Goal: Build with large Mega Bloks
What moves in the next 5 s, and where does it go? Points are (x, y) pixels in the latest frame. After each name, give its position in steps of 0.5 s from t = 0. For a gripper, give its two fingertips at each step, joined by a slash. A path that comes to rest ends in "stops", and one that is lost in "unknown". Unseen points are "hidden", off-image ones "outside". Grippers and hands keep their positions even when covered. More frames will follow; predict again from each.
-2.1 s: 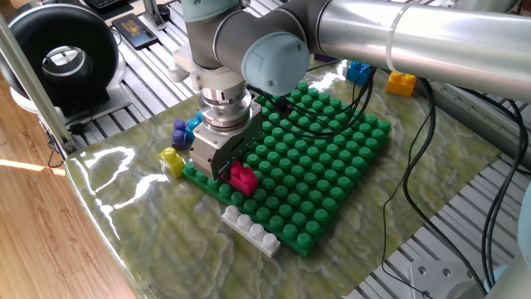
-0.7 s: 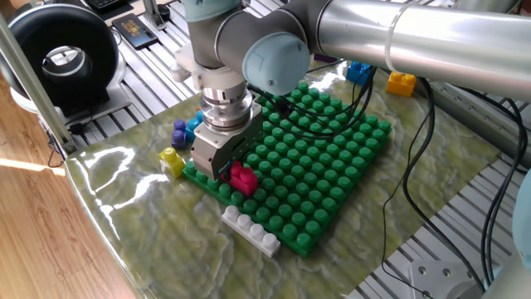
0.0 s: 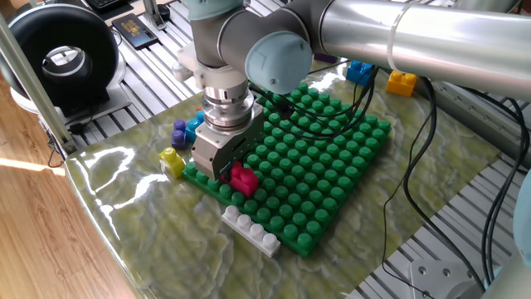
gripper: (234, 173)/(236, 171) (232, 173)/(234, 171) (232, 173)/(234, 171) (232, 174)/(234, 172) (231, 175)/(233, 173) (230, 177)/(240, 168) (230, 178)/(242, 165) (228, 180)/(241, 166) (228, 178)/(242, 165) (235, 166)/(241, 159) (233, 160)/(236, 158)

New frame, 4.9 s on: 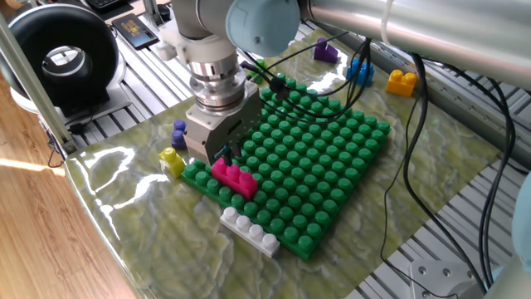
gripper: (233, 161)/(237, 157) (230, 164)/(235, 158) (228, 167)/(235, 160) (229, 169)/(236, 162) (227, 174)/(240, 159) (230, 166)/(237, 159) (226, 167)/(232, 160) (221, 166)/(232, 154) (221, 172)/(234, 157) (228, 170)/(234, 163) (229, 171)/(236, 164)

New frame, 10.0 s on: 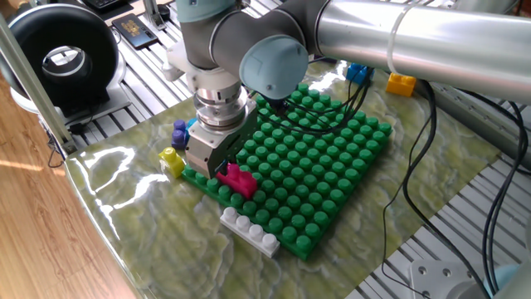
gripper: (226, 171)/(234, 163) (223, 176)/(239, 153) (216, 164)/(220, 146) (200, 162)/(198, 145) (204, 155)/(199, 147) (228, 161)/(213, 148) (234, 159)/(218, 146) (239, 163)/(221, 151) (244, 168)/(218, 151) stops

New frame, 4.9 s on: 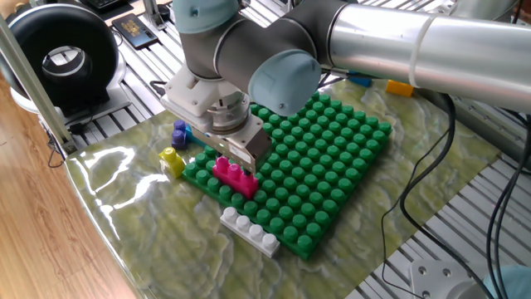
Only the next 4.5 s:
gripper: (245, 171)/(219, 154) (239, 168)/(222, 157) (239, 170)/(222, 160) (247, 173)/(221, 159) (252, 171)/(233, 162) (254, 174)/(234, 167) (249, 176)/(229, 169) stops

